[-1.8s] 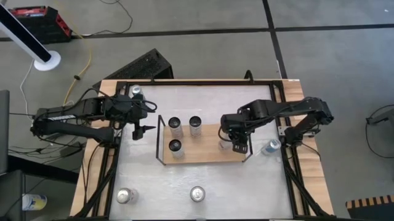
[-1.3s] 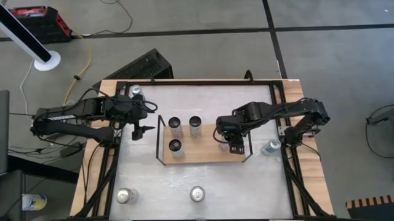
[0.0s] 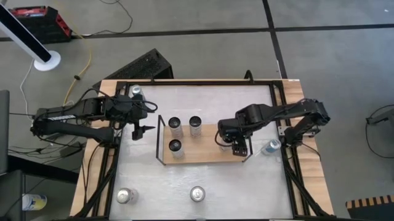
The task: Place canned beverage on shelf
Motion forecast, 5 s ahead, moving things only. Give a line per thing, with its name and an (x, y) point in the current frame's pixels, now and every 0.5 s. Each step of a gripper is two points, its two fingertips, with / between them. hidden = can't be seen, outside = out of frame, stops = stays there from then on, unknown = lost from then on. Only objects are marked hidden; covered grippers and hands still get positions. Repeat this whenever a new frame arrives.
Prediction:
white can with black top: (227, 141) (227, 141) (227, 141) (225, 141) (222, 141) (219, 141) (216, 141) (214, 141) (211, 142) (207, 144) (203, 147)
robot's left gripper: (155, 112)/(155, 126) (152, 109)/(153, 123) (142, 103)/(145, 115) (128, 93)/(135, 101) (130, 96)/(137, 105) stops
robot's right gripper: (236, 147)/(237, 132) (239, 148)/(240, 134) (244, 143)/(244, 137) (240, 133)/(240, 132) (233, 141)/(233, 140) (226, 145)/(226, 144) (226, 141)/(226, 141) (221, 140)/(221, 140) (217, 137)/(217, 137) (212, 141)/(212, 140) (206, 141)/(206, 141)

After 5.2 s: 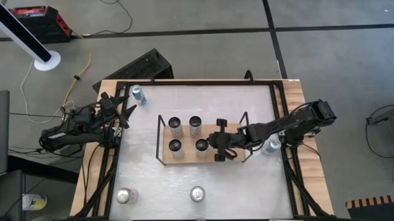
robot's right gripper: (207, 140)/(207, 140) (212, 153)/(212, 152) (208, 148)/(208, 148) (209, 152)/(209, 152) (204, 151)/(204, 151) (203, 153)/(203, 153) (201, 151)/(201, 151) (203, 152)/(203, 152) (202, 148)/(202, 147) (214, 143)/(214, 143) (260, 135)/(261, 135)

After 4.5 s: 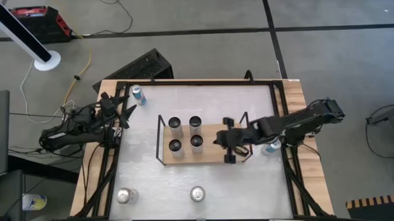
robot's right gripper: (214, 143)/(214, 143) (260, 135)/(261, 135) (265, 141)/(266, 140) (260, 144)/(261, 139) (265, 152)/(267, 143) (273, 149)/(280, 144) (283, 167)/(290, 162) (284, 148)/(289, 146) (281, 145)/(286, 143) (275, 143)/(286, 138) (271, 146)/(283, 138)

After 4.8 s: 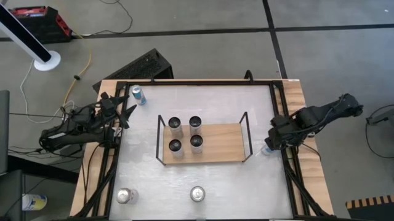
blue and silver can: (271, 147) (271, 147) hidden hidden hidden (233, 93) hidden (218, 126) stops
robot's right gripper: (272, 145)/(285, 138) (268, 147)/(281, 140) (270, 149)/(282, 141) (271, 145)/(279, 139) (262, 114)/(271, 109) (235, 99)/(243, 91) (224, 119)/(229, 110) (220, 130)/(224, 121) (219, 131)/(223, 122) stops

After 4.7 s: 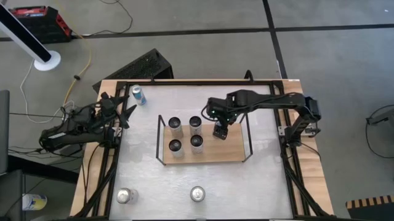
robot's right gripper: (217, 131)/(222, 120) (219, 134)/(220, 122) (218, 134)/(218, 121) (217, 132)/(218, 122) (215, 128)/(221, 119) (214, 126)/(221, 119) (213, 127)/(220, 118) (211, 127)/(218, 117) (210, 122)/(215, 111) (216, 129)/(211, 116) (221, 131)/(215, 120)

